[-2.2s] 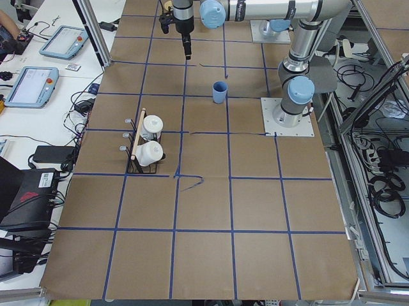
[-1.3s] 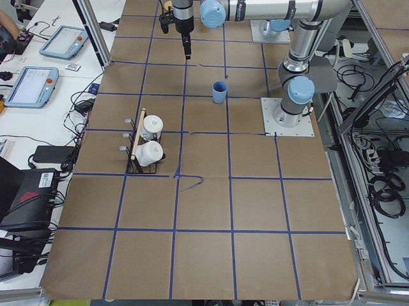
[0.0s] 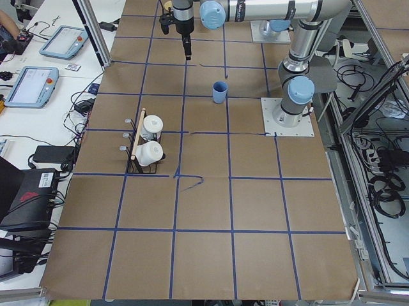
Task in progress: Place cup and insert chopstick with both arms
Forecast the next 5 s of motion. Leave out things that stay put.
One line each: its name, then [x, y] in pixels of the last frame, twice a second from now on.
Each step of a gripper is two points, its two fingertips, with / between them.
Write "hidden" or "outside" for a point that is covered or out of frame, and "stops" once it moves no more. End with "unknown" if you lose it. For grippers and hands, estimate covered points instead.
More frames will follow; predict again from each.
light blue cup: [220, 92] [220, 92] [220, 92] [220, 92] [220, 92] [219, 92] [215, 90] [203, 76] [184, 65] [171, 58] [169, 56]
robot's left gripper: [189, 60]/[187, 47] [193, 63]/[192, 50] [202, 70]/[201, 57] [214, 84]/[214, 72] [219, 88]/[219, 77] [219, 86]/[219, 82] [215, 82]/[215, 81] [201, 70]/[201, 69] [184, 59]/[183, 58] [164, 51]/[163, 51] [164, 49]/[163, 49]

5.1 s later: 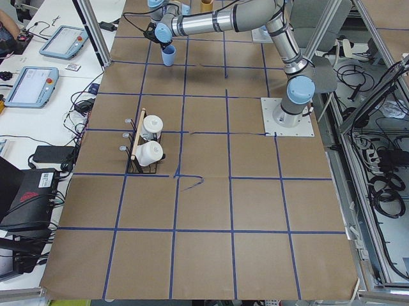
pink chopstick: hidden hidden hidden hidden hidden hidden hidden hidden [158, 21] [164, 29] [170, 38]
robot's left gripper: [164, 49]/[164, 49] [166, 50]/[161, 46] [165, 48]/[154, 38] [175, 48]/[166, 38] [186, 56]/[182, 44] [192, 61]/[191, 48] stops
robot's right gripper: outside outside outside outside outside outside outside outside [171, 7]/[172, 7] [173, 17]/[174, 17] [181, 23]/[182, 23]

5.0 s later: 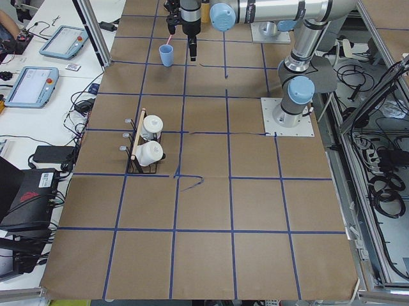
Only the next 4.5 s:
pink chopstick: [170, 38] [171, 43] [172, 49] stops
robot's right gripper: [181, 23]/[182, 23] [180, 28]/[181, 27] [178, 34]/[180, 33] [174, 37]/[180, 33] [166, 9]/[172, 4] outside outside outside outside outside

